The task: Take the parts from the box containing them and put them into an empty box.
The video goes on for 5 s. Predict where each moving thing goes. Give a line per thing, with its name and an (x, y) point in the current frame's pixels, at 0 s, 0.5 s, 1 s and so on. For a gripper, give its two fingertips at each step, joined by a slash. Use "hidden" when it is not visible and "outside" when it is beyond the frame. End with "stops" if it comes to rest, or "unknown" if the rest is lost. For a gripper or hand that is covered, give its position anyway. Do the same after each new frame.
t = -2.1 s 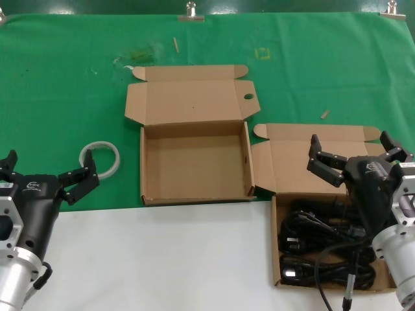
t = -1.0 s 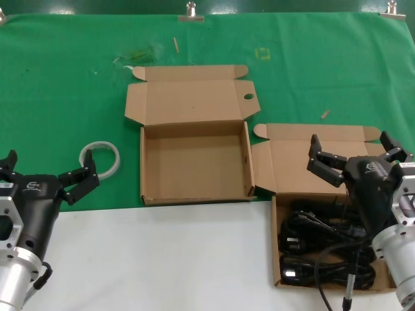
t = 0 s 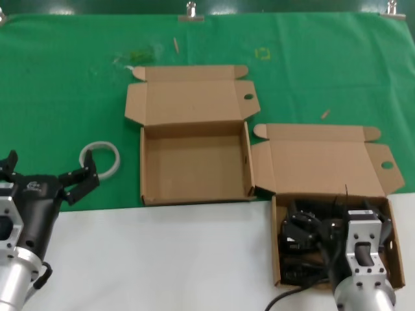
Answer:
bundled black power cord: (329, 231) (329, 231) (329, 231) (329, 231) (329, 231) (322, 232) (310, 231) (294, 227) (298, 221) (312, 213) (322, 201)
robot's right gripper: (294, 203)/(362, 202) (309, 244)/(377, 230) (340, 253)/(399, 222) (386, 252)/outside (364, 247)/(414, 206) (338, 240)/(390, 204) (316, 238)/(365, 205) (294, 234)/(335, 210) (297, 227)/(320, 216) (323, 227)/(331, 224) (331, 217)/(338, 214)

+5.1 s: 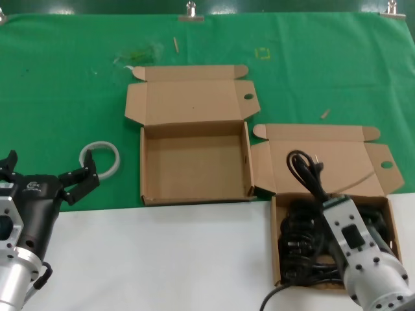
bundled black power cord: (324, 198) (278, 162) (236, 147) (204, 141) (199, 146) (204, 157) (206, 172) stops
robot's right gripper: (328, 210)/(335, 207) (284, 170)/(291, 167) (237, 148)/(243, 144) (205, 146)/(210, 142) (208, 153)/(213, 149) (208, 153)/(214, 148) (204, 157)/(220, 143) (211, 148)/(246, 127) (229, 138)/(284, 116) (257, 129)/(320, 114) (289, 128)/(355, 118)

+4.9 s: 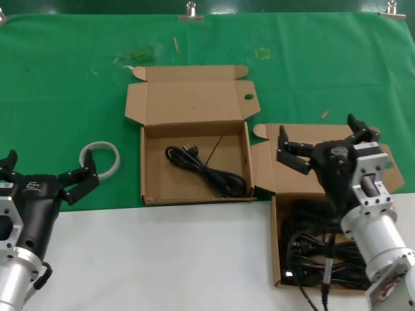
robot's right gripper: (283, 128)/(348, 117) (316, 134)/(383, 127) (323, 137)/(391, 131) stops

